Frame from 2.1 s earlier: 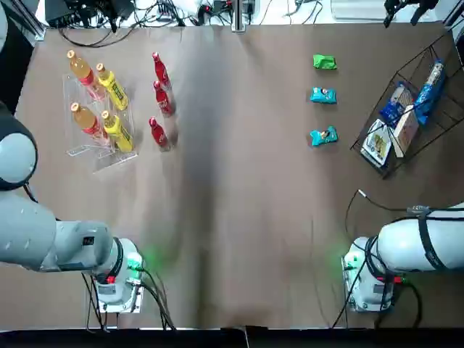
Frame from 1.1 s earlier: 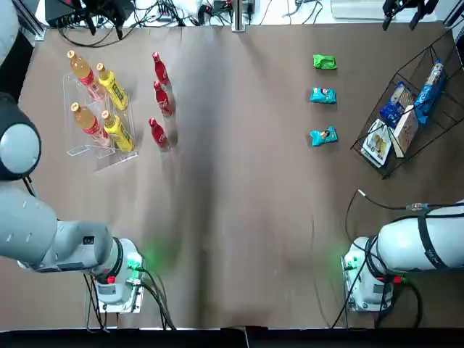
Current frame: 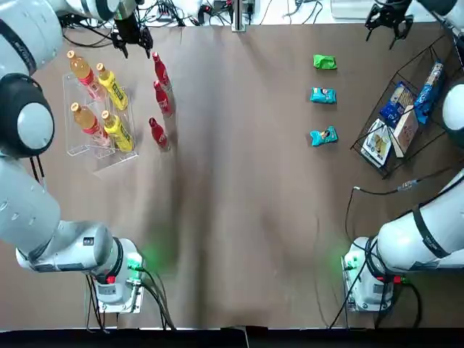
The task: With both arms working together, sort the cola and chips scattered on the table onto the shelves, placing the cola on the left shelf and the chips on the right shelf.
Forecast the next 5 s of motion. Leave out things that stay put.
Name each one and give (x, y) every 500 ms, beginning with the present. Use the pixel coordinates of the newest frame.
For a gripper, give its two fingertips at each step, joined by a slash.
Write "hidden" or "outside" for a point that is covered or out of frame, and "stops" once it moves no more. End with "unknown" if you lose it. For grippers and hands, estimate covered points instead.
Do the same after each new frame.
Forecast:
red cola bottle: (162, 72) (162, 72) (162, 72) (162, 72) (162, 72) (162, 71) (160, 70) (146, 65) (91, 63) (60, 81) (58, 100)
green chip bag: (325, 62) (325, 62) (325, 62) (325, 62) (325, 62) (325, 62) (328, 60) (345, 49) (394, 29) (458, 20) hidden
left gripper: (127, 58)/(149, 58) (139, 62)/(159, 59) (144, 67)/(159, 63) (147, 66)/(159, 62) (150, 62)/(161, 59) (151, 62)/(160, 57) (150, 59)/(156, 54) (137, 52)/(143, 48) (78, 41)/(87, 39) (42, 59)/(52, 55) (41, 82)/(49, 78)
right gripper: (366, 41)/(390, 49) (350, 44)/(364, 60) (339, 51)/(345, 67) (330, 55)/(332, 67) (327, 57)/(330, 68) (327, 58)/(329, 67) (331, 56)/(333, 62) (348, 46)/(351, 50) (398, 22)/(402, 25) outside outside

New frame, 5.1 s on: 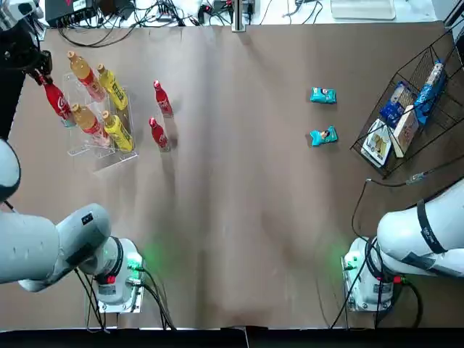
red cola bottle: (58, 103) (57, 113) (55, 115) (51, 117) (53, 116) (60, 117) (66, 122) (65, 127) stops
teal chip bag: (323, 96) (323, 96) (323, 96) (323, 96) (323, 96) (323, 96) (323, 96) (323, 96) (324, 96) (328, 95) (368, 69)
left gripper: (41, 85)/(49, 80) (40, 95)/(48, 90) (37, 97)/(46, 92) (31, 99)/(41, 95) (33, 99)/(42, 95) (41, 100)/(50, 96) (45, 98)/(58, 95) (40, 75)/(67, 75) (83, 61)/(107, 59) (135, 71)/(156, 71) (142, 78)/(161, 77)
right gripper: outside outside outside outside (436, 29)/(455, 34) (401, 41)/(420, 47) (360, 66)/(373, 75) (329, 78)/(335, 91) (325, 87)/(329, 98) (328, 91)/(330, 97) (370, 63)/(372, 68)

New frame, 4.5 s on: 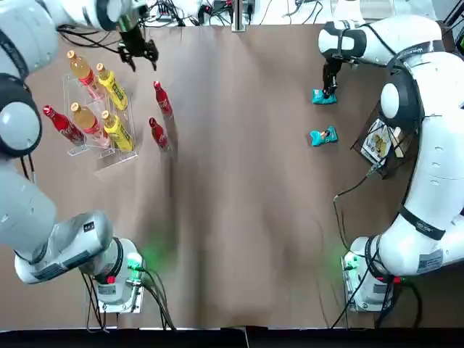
red cola bottle: (164, 100) (164, 100) (164, 100) (164, 100) (164, 100) (163, 99) (148, 94) (110, 86) (76, 85) (58, 88) (53, 93)
teal chip bag: (325, 97) (366, 71) (407, 44) (448, 37) (462, 46) (460, 55) (457, 60) (457, 60) hidden hidden hidden
teal chip bag: (323, 136) (323, 136) (323, 136) (323, 136) (323, 136) (323, 136) (323, 136) (323, 136) (323, 136) (323, 136) (327, 126)
left gripper: (135, 71)/(155, 70) (142, 77)/(161, 77) (149, 84)/(166, 83) (153, 90)/(167, 89) (154, 92)/(165, 91) (154, 90)/(163, 89) (139, 82)/(148, 81) (100, 70)/(109, 67) (61, 69)/(70, 67) (41, 72)/(50, 69) (36, 78)/(45, 74)
right gripper: (326, 93)/(327, 99) (367, 65)/(370, 69) (408, 37)/(412, 40) (440, 27)/(445, 30) outside outside (442, 46)/(455, 50) (408, 48)/(426, 50) (360, 83)/(374, 89) (330, 110)/(341, 119) (326, 111)/(334, 119)

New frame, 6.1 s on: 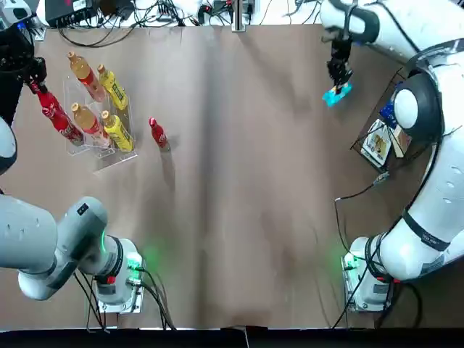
red cola bottle: (51, 106) (52, 105) (59, 104) (63, 105) stops
teal chip bag: (337, 94) (389, 69) (435, 70) (449, 80) (448, 88) (447, 97) stops
left gripper: (33, 92)/(43, 88) (35, 92)/(45, 87) (43, 92)/(53, 87) (54, 84)/(67, 82) (64, 72)/(83, 71) (75, 59)/(99, 61) (101, 79)/(122, 82) (127, 102)/(146, 105) (147, 120)/(162, 123) (146, 124)/(159, 126) (148, 125)/(158, 126)
right gripper: (336, 90)/(339, 94) (388, 61)/(393, 64) (434, 61)/(439, 64) (447, 69)/(455, 72) (445, 72)/(455, 76) (443, 75)/(456, 80) (421, 60)/(432, 63) (398, 43)/(407, 46) (377, 30)/(387, 31) (368, 25)/(391, 27) (364, 23)/(390, 23)

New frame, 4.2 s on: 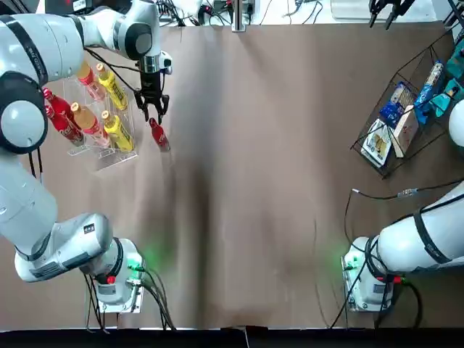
red cola bottle: (160, 136) (160, 136) (160, 136) (157, 131) (133, 99) (98, 90) (71, 86) (58, 86) (52, 87) (53, 90) (57, 92)
left gripper: (146, 122)/(160, 125) (146, 125)/(159, 126) (149, 125)/(157, 125) (147, 120)/(155, 120) (122, 85)/(130, 83) (82, 77)/(91, 74) (53, 75)/(62, 70) (40, 76)/(50, 71) (35, 78)/(46, 72) (36, 80)/(47, 75) (41, 83)/(51, 78)
right gripper: (370, 28)/(386, 29) (366, 23)/(393, 25) (362, 22)/(388, 21) (368, 30)/(394, 27) (373, 31)/(398, 28) (376, 32)/(402, 29) stops

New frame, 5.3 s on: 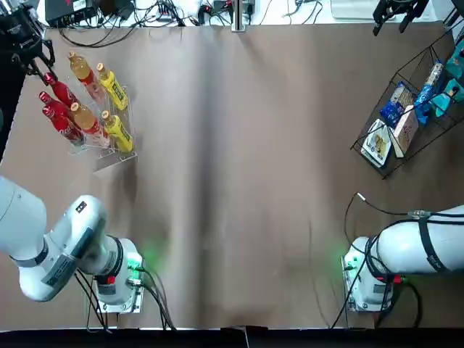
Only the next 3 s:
left gripper: (46, 85)/(57, 79) (44, 86)/(59, 77) (49, 67)/(72, 60) (79, 46)/(103, 46) (108, 33)/(130, 39) (111, 29)/(134, 34) (109, 29)/(133, 33)
right gripper: (376, 36)/(402, 33) (376, 36)/(402, 33) (375, 35)/(401, 32) (378, 33)/(404, 31) (377, 31)/(403, 30) (371, 30)/(397, 27) (369, 28)/(395, 25)

